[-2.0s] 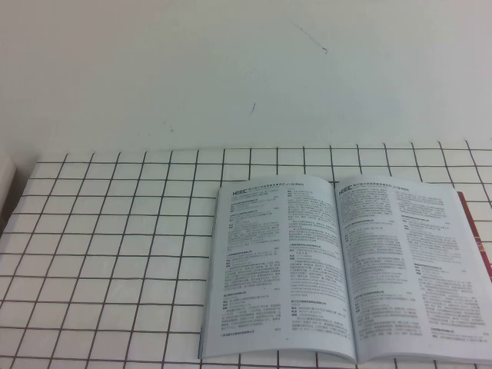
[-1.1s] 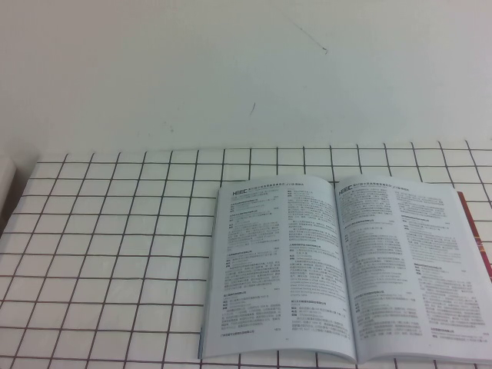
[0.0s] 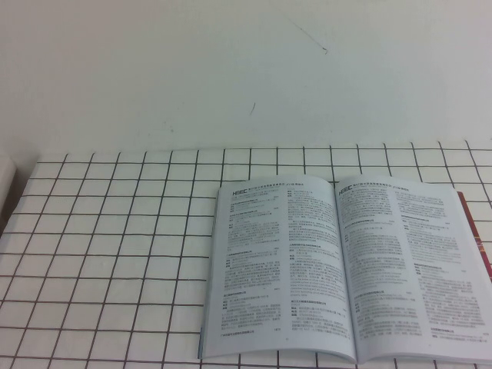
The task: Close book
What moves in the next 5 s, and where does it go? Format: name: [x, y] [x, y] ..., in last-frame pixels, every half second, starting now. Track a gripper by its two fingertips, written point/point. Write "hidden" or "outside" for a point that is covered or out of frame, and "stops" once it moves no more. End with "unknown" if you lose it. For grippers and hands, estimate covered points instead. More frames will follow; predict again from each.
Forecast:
white paperback book: [347, 270] [347, 270] [347, 270] [347, 270] [347, 270] [347, 270] [347, 270] [347, 270] [350, 271] [352, 271] [359, 268]
robot's left gripper: outside outside outside outside outside [62, 308]/[62, 308] [160, 266]/[160, 266] [206, 279]/[206, 279] [212, 276]/[212, 276] [205, 277]/[205, 277] [223, 278]/[223, 278]
robot's right gripper: outside outside outside outside outside outside [374, 256]/[374, 256] [364, 272]/[364, 272] [368, 289]/[368, 289] stops

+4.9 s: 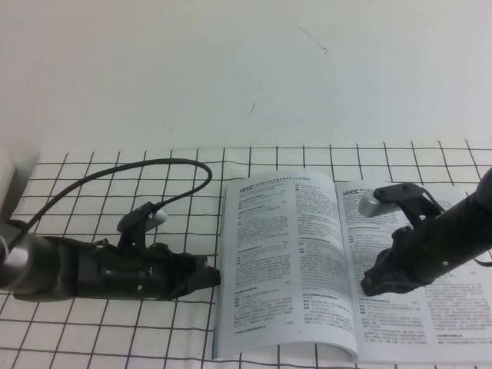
white paperback book: [353, 271] [381, 260] [391, 255] [407, 259] [425, 276] stops
robot's left gripper: [215, 281]/[215, 281] [284, 242]/[284, 242] [335, 199]/[335, 199] [380, 172]/[380, 172] [328, 120]/[328, 120] [204, 278]/[204, 278] [151, 248]/[151, 248] [111, 211]/[111, 211] [109, 214]/[109, 214] [19, 294]/[19, 294] outside
robot's right gripper: [371, 290]/[371, 290] [374, 293]/[374, 293] [379, 292]/[379, 292] [423, 206]/[423, 206] outside outside outside outside stops

